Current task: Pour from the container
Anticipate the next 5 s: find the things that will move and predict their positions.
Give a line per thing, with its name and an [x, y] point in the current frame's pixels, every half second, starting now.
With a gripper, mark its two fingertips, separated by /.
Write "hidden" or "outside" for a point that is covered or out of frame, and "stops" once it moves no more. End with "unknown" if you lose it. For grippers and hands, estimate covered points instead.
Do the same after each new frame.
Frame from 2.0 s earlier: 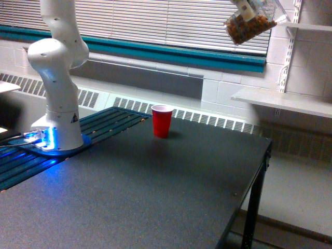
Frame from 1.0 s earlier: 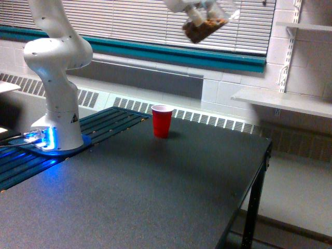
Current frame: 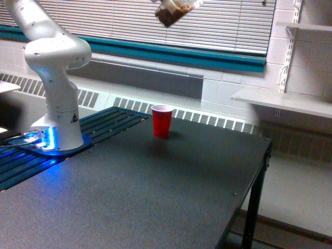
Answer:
clear plastic container: [177, 5] [167, 0] hidden [164, 0] [172, 1] [175, 4] [174, 11] [170, 21] [166, 29] [162, 38] [160, 46]
brown food pieces: [172, 15] [163, 4] hidden [164, 1] [170, 4] [172, 10] [169, 20] [165, 29] [161, 37] [158, 46] [155, 53]
gripper: [178, 12]/[178, 12] outside outside outside outside [178, 7]/[178, 7] [175, 17]/[175, 17] [170, 27]/[170, 27] [165, 36]/[166, 35] [162, 44]/[162, 43] [160, 52]/[160, 51]

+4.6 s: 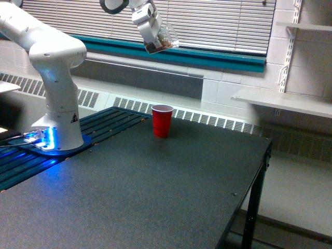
clear plastic container: [161, 40] [159, 47] [157, 55] [153, 62] [149, 70] [148, 73] [148, 78] [148, 83] [147, 87] [147, 90] [149, 90]
brown food pieces: [157, 47] [155, 54] [153, 61] [149, 68] [145, 75] [143, 79] [143, 84] [144, 89] [144, 92] [144, 95] [147, 96]
gripper: [161, 46]/[162, 45] [160, 53]/[160, 53] [157, 62]/[157, 61] [153, 69]/[153, 69] [149, 75]/[149, 74] [147, 78]/[147, 77] [147, 83]/[148, 82] [147, 88]/[148, 87] [146, 91]/[147, 90] [146, 95]/[146, 94] [147, 95]/[148, 94]

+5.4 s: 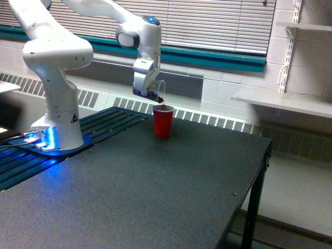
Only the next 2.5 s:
brown food pieces: [149, 95] [149, 96] [151, 97] [153, 98] [157, 100] [161, 102]

